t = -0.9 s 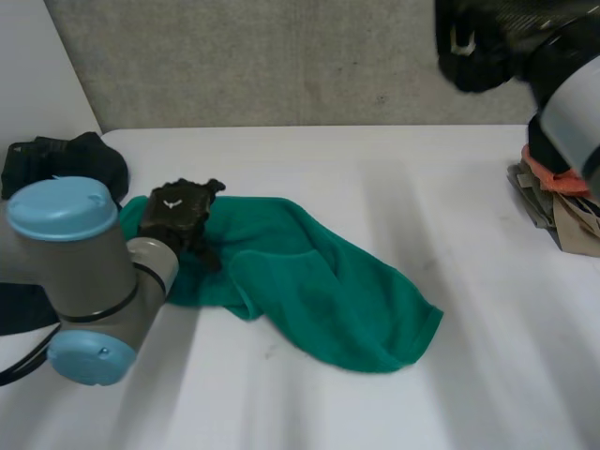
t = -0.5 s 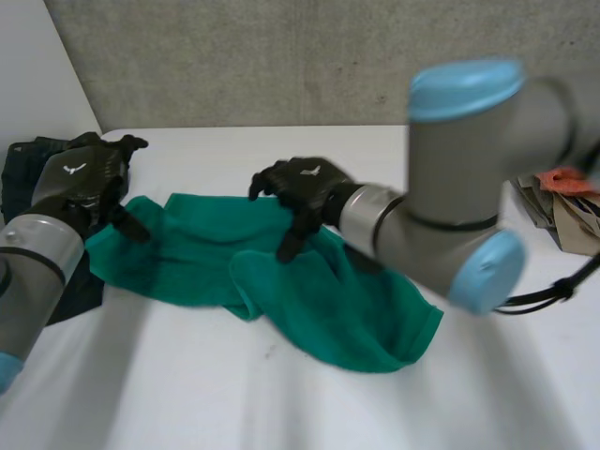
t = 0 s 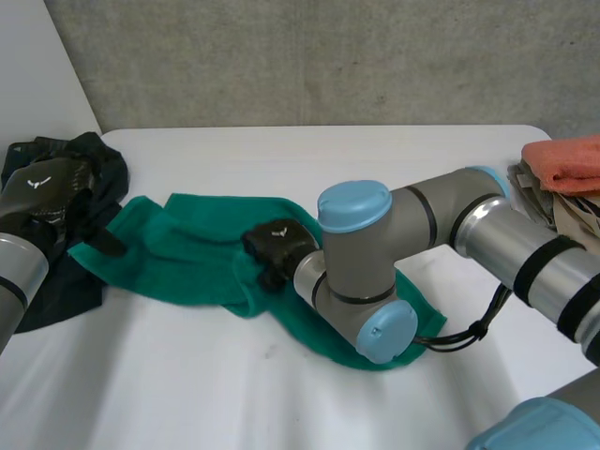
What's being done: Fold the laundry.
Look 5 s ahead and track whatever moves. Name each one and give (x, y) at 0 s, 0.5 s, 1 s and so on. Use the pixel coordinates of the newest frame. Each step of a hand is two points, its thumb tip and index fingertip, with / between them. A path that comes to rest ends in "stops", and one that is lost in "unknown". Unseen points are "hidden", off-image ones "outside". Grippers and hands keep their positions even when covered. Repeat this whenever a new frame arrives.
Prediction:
green towel: (276, 273) (279, 228) (281, 222) (283, 216) (293, 210) (323, 208) (304, 99) (292, 136) (302, 241) stops
left robot hand: (122, 251)/(114, 208) (120, 320)/(125, 235) (173, 308)/(179, 240) (226, 297)/(234, 245) (275, 283)/(283, 250) (221, 236)/(217, 214) (177, 113)/(176, 95) (171, 159)/(180, 133) (170, 310)/(195, 234) (167, 302)/(186, 248) (155, 278)/(167, 249)
right robot hand: (266, 283)/(249, 255) (298, 173)/(270, 136) (289, 130)/(269, 94) (279, 87)/(268, 53) (280, 70)/(273, 34) (396, 99)/(384, 64) (419, 50)/(412, 29) (417, 133)/(405, 112) (423, 278)/(393, 218) (442, 281)/(417, 222) (448, 282)/(424, 224)

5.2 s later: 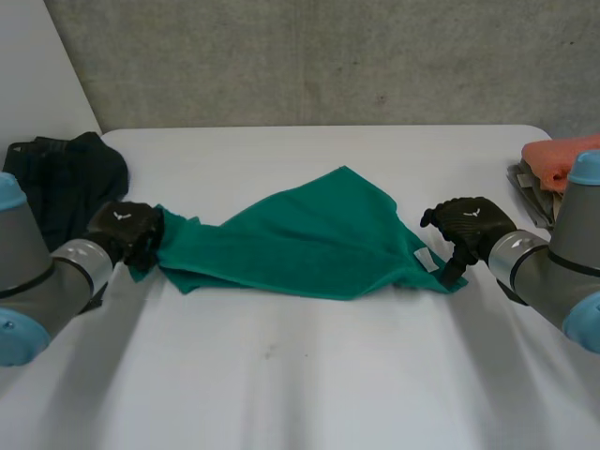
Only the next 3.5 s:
green towel: (300, 242) (298, 248) (305, 216) (313, 185) (320, 143) (318, 130) (320, 255) (312, 250)
left robot hand: (148, 265)/(157, 246) (138, 233)/(146, 217) (97, 192)/(103, 175) (57, 152)/(59, 133) (89, 62)/(99, 49) (126, 129)/(134, 118) (124, 335)/(140, 313) (149, 258)/(161, 236)
right robot hand: (446, 281)/(423, 224) (439, 297)/(419, 247) (503, 206)/(490, 169) (567, 116)/(561, 92) (541, 38)/(539, 18) (484, 119)/(476, 102) (511, 299)/(486, 275) (466, 220)/(451, 196)

